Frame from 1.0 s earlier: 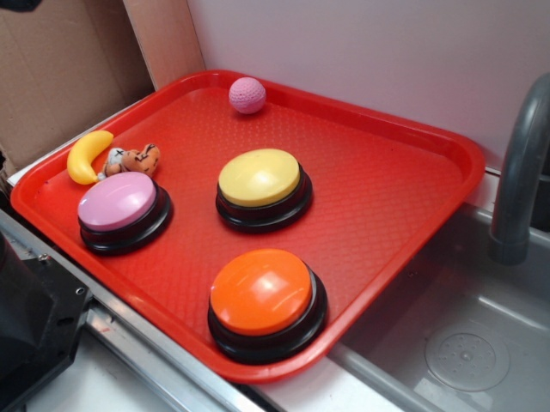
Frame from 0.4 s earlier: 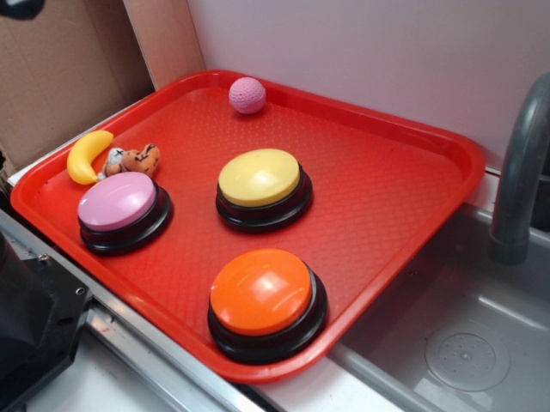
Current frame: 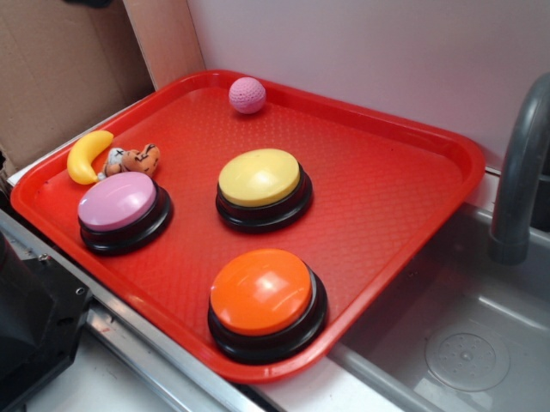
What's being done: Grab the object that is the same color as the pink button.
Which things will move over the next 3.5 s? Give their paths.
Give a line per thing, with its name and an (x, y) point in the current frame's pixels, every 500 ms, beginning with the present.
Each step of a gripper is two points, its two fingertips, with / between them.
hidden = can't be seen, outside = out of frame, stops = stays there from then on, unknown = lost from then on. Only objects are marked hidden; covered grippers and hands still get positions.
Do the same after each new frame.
pink golf ball: (247, 95) (247, 95) (247, 95) (248, 96) (250, 97) (252, 97) (228, 76) (190, 45)
robot's right gripper: outside/(100, 3) (144, 18)/(191, 22) (187, 49)/(229, 53) (206, 74)/(245, 81) (224, 94)/(257, 101) (237, 99)/(257, 103) (217, 82)/(236, 84) (183, 48)/(202, 46)

